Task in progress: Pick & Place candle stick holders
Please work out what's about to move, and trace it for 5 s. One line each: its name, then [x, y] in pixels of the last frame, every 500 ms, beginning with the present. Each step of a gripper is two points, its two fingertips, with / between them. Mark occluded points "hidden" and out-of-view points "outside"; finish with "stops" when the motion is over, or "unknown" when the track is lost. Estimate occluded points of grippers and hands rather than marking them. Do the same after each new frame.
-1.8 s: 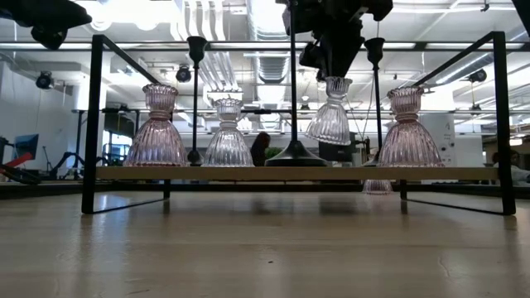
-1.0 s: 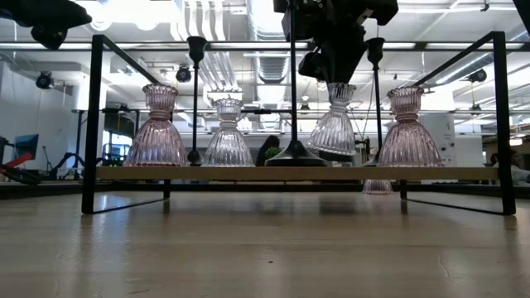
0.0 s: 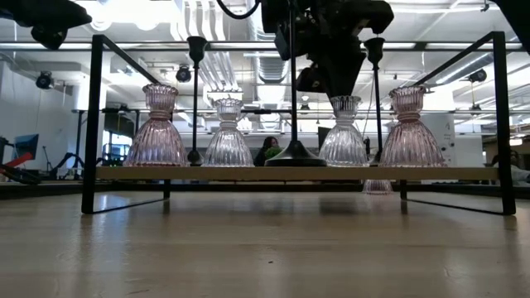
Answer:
robot's right gripper: [342, 108]/[341, 109] [342, 108]/[342, 108] [344, 109]/[343, 110] [346, 108]/[343, 111] [344, 110]/[340, 114] [338, 88]/[331, 97] [303, 50]/[302, 55] [334, 96]/[336, 98] [378, 131]/[382, 132] [371, 150]/[375, 150] [381, 164]/[385, 164]

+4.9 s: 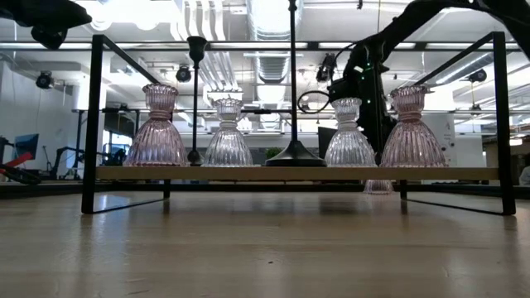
pink ribbed glass candlestick holder: [378, 176] [375, 177] [353, 145] [326, 101] [317, 85] [318, 81] [318, 77] [320, 78] [322, 79] [312, 98] [302, 120]
robot's right gripper: [379, 162]/[383, 162] [376, 169]/[378, 170] [350, 154]/[350, 154] [324, 93]/[324, 93] [321, 65]/[321, 65] [320, 60]/[320, 61] [320, 60]/[320, 60] [323, 64]/[323, 64] [324, 61]/[324, 62] [316, 82]/[316, 83] [304, 101]/[304, 102]

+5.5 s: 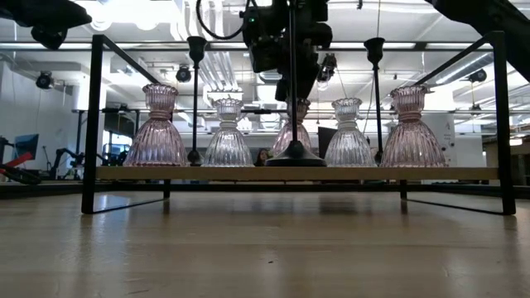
robot's right gripper: [296, 114]/[295, 114] [293, 118]/[293, 118] [294, 121]/[294, 122] [291, 120]/[291, 124] [289, 118]/[288, 124] [287, 109]/[287, 115] [298, 35]/[298, 40] outside outside [408, 20]/[408, 20] [424, 24]/[424, 24]

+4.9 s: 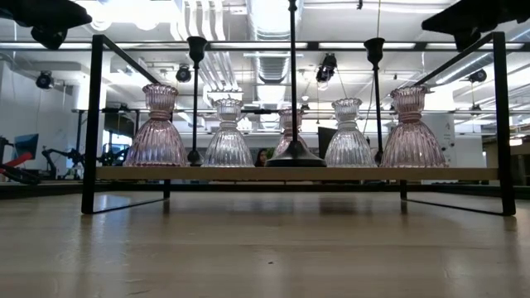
robot's left gripper: [91, 20]/[87, 15] [91, 20]/[87, 15] [91, 20]/[87, 15] [91, 20]/[87, 15] [91, 20]/[87, 15] [91, 20]/[87, 15] [91, 20]/[87, 15] outside outside outside [108, 19]/[101, 13]
robot's right gripper: [420, 27]/[420, 27] [444, 9]/[444, 9] [437, 30]/[437, 30] [423, 70]/[423, 70] [420, 81]/[420, 81] stops

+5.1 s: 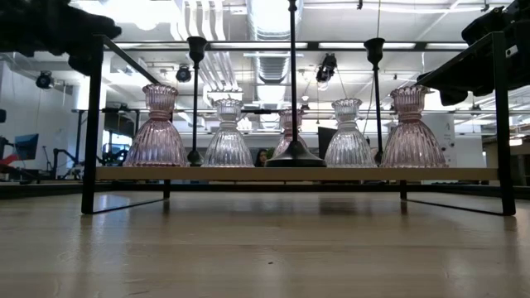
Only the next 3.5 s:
robot's left gripper: [115, 28]/[109, 22] [127, 49]/[122, 44] [128, 62]/[123, 57] [125, 64]/[119, 60] stops

